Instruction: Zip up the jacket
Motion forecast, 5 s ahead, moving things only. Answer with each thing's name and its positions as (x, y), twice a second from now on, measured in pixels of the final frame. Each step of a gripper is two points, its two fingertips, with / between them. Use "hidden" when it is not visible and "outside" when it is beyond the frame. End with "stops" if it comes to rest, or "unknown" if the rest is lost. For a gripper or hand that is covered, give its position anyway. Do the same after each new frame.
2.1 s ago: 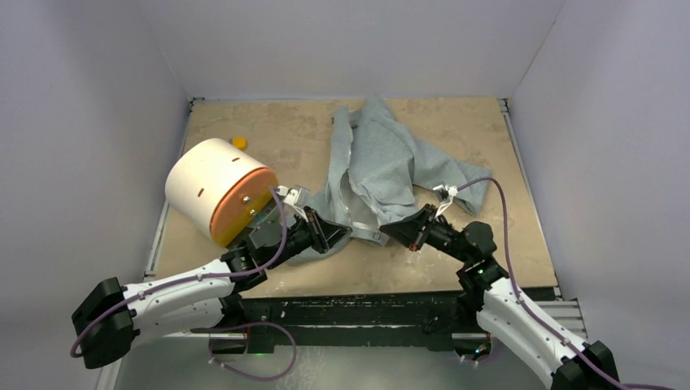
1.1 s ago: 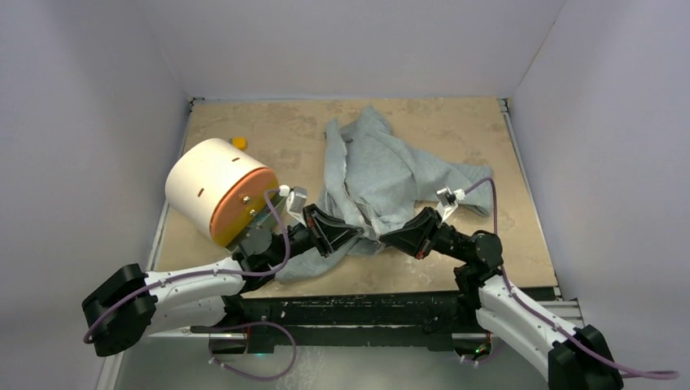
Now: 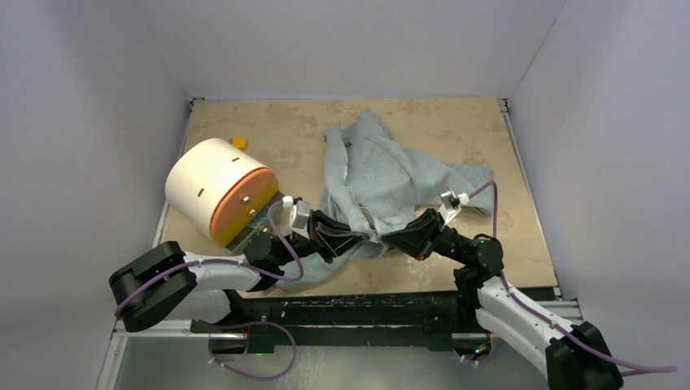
robot's left gripper: (368, 232)/(368, 234) (369, 229)/(370, 231) (370, 228)/(370, 229) (371, 228)/(371, 230) (371, 228)/(371, 230) (371, 228)/(371, 230) (372, 228)/(373, 230) (374, 227)/(374, 228) (379, 228)/(379, 229) (382, 227)/(383, 228) (381, 239)/(382, 241)
robot's right gripper: (381, 235)/(381, 235) (381, 234)/(381, 234) (381, 234)/(381, 234) (380, 231)/(380, 231) (380, 232)/(380, 232) (379, 232)/(379, 232) (379, 230)/(379, 230) (381, 225)/(381, 225) (383, 221)/(383, 221) (384, 217)/(384, 217) (383, 231)/(383, 231)

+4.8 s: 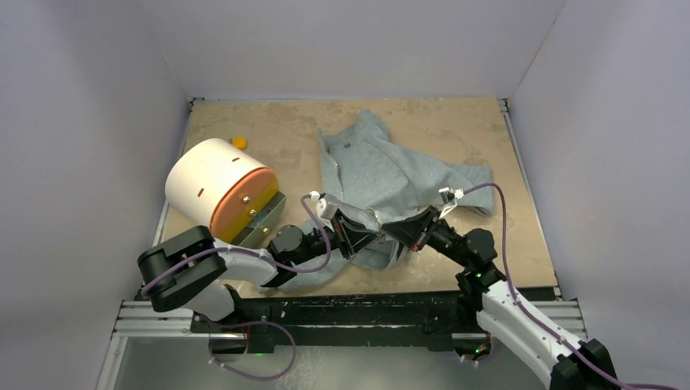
robot's left gripper: (381, 233)/(381, 234) (379, 250)/(380, 251) (376, 255)/(377, 256) (376, 256)/(377, 257) stops
robot's right gripper: (382, 224)/(382, 224) (382, 243)/(382, 243) (383, 247)/(388, 246) (392, 248)/(397, 246) (380, 268)/(385, 265) (380, 261)/(388, 257) (377, 265)/(384, 261) (376, 266)/(382, 263) (378, 266)/(378, 265) stops

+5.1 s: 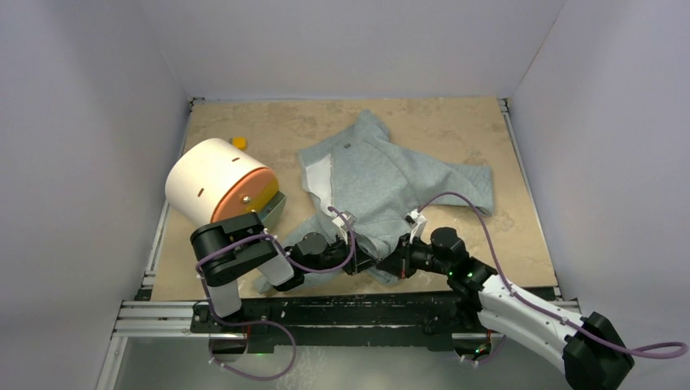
grey zip-up jacket: (374, 198) (374, 198) (374, 200) (374, 202) (375, 203) (375, 204) (375, 205) (374, 207) (373, 209) (375, 211) (386, 214)
robot's left gripper: (379, 260)/(380, 261) (379, 262)/(380, 263) (378, 270)/(379, 271) (371, 279)/(372, 280) (370, 285)/(371, 285) (368, 280)/(369, 280) (358, 284)/(359, 285) (333, 290)/(334, 290) (331, 292)/(333, 292) (325, 291)/(326, 291) (326, 284)/(328, 284)
robot's right gripper: (376, 266)/(376, 266) (374, 256)/(374, 256) (370, 243)/(370, 243) (355, 234)/(355, 234) (347, 218)/(347, 218) (347, 207)/(347, 207) (363, 205)/(363, 205) (377, 195)/(388, 192) (345, 160)/(362, 154) (339, 166)/(342, 165) (413, 159)/(420, 161)

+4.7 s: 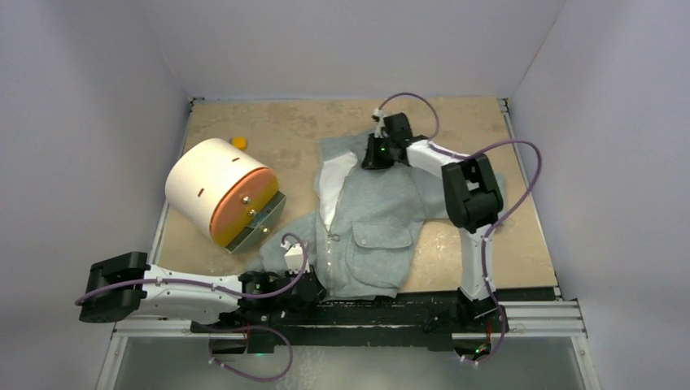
grey zip-up jacket: (377, 212) (395, 216) (409, 220) stops
robot's left gripper: (325, 291)/(326, 291) (328, 279)/(329, 279) (328, 279)/(329, 279) (328, 280)/(330, 280) (329, 280)/(331, 280) (330, 280)/(332, 280) (333, 280)/(335, 281) (335, 281)/(336, 281) stops
robot's right gripper: (365, 165)/(368, 165) (403, 143)/(415, 144) (360, 232)/(375, 224) (352, 237)/(362, 228) (344, 237)/(353, 227) (348, 234)/(350, 232) (346, 234)/(346, 234) (349, 237)/(356, 233) (347, 241)/(354, 236) (349, 240)/(349, 240) (347, 237)/(347, 237)

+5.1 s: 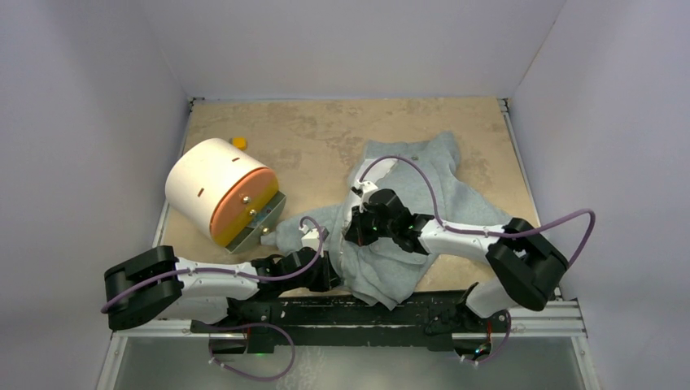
robot's left gripper: (340, 281)/(341, 281) (340, 281)/(341, 281) (342, 281)/(343, 281) (342, 281)/(344, 281) (347, 282)/(349, 282) (342, 284)/(344, 284) (341, 290)/(343, 291) (342, 298)/(344, 298) (346, 301)/(347, 301) stops
robot's right gripper: (345, 237)/(345, 237) (341, 237)/(344, 236) (343, 235)/(343, 235) (343, 220)/(343, 220) (348, 213)/(348, 213) (350, 222)/(350, 222) (349, 261)/(349, 261) (357, 218)/(357, 218) (367, 176)/(367, 176) (385, 146)/(385, 146) (399, 122)/(399, 122)

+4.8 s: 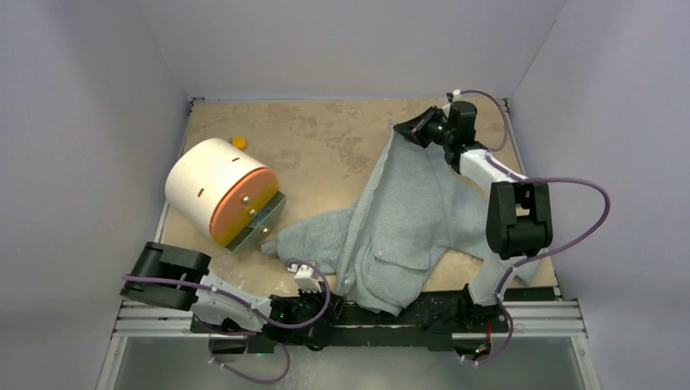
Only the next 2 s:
grey zip-up jacket: (409, 224) (409, 223) (408, 208) (408, 187) (408, 187)
robot's left gripper: (342, 304)/(343, 304) (341, 304)/(343, 304) (331, 272)/(333, 272) (318, 253)/(344, 258) (323, 193)/(351, 197)
robot's right gripper: (397, 127)/(397, 127) (400, 116)/(400, 116) (413, 69)/(413, 69) (445, 61)/(457, 73) (436, 140)/(459, 145)

